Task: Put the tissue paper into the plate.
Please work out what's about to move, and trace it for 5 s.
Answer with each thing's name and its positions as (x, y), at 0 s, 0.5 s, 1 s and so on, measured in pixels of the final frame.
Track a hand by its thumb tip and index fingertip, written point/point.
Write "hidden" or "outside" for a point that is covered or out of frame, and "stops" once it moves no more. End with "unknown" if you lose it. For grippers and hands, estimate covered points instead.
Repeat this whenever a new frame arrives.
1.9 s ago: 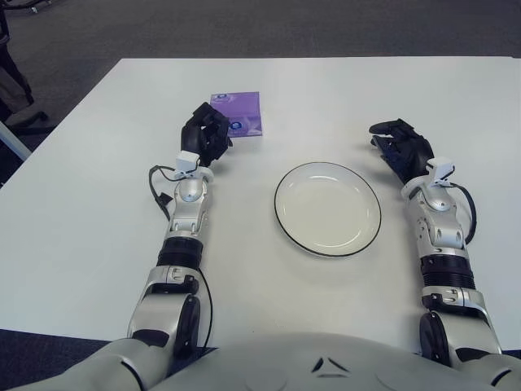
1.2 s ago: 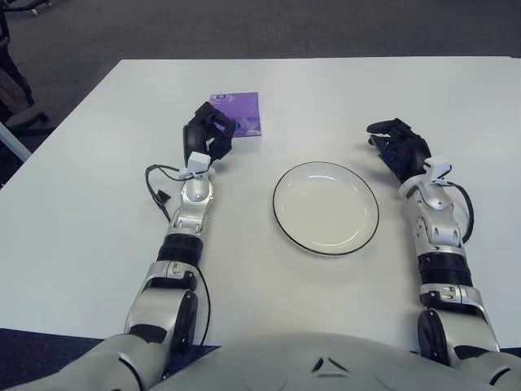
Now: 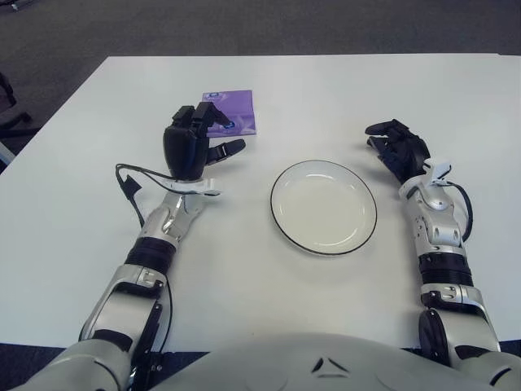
left robot hand: (244, 143)/(231, 124) (246, 153)/(237, 123) (250, 147)/(247, 100) (249, 140)/(249, 88) (249, 135)/(251, 82) (249, 133)/(252, 82) (251, 130)/(249, 82) (253, 128)/(246, 83) (253, 129)/(248, 88) (253, 132)/(251, 95) (253, 135)/(253, 102)
right robot hand: (370, 137)/(366, 131) (372, 137)/(367, 131) (372, 137)/(367, 131) (371, 137)/(367, 131) (371, 137)/(366, 131) (369, 137)/(364, 132) (366, 141)/(361, 134) (363, 144)/(359, 136) (362, 146)/(357, 138) stops

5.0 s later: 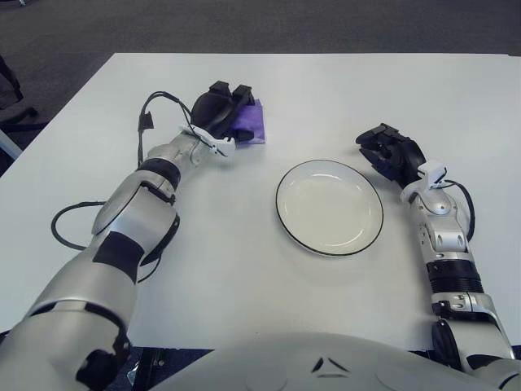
purple tissue pack: (239, 121) (245, 120) (275, 104) (306, 111) (334, 157) (339, 179) (336, 183) (334, 189) (333, 194) (332, 199) (331, 200)
left robot hand: (253, 135)/(253, 102) (256, 138)/(262, 103) (275, 131)/(286, 89) (295, 144)/(314, 100) (313, 191)/(340, 151) (318, 213)/(346, 176) (316, 217)/(345, 183) (313, 219)/(351, 180) (311, 218)/(363, 170) (308, 218)/(375, 159) (302, 207)/(368, 140)

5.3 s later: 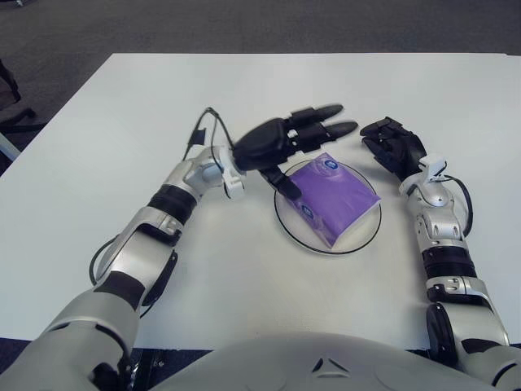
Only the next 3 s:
left robot hand: (298, 195)/(357, 125) (277, 158)/(311, 79) (255, 130)/(273, 61) (232, 116)/(243, 71) (207, 112)/(218, 97) (199, 112)/(208, 106) (206, 114)/(214, 107)
right robot hand: (363, 139)/(360, 133) (365, 139)/(362, 133) (366, 139)/(362, 133) (365, 139)/(363, 132) (363, 139)/(363, 131) (378, 128)/(379, 120) (389, 120)/(389, 110)

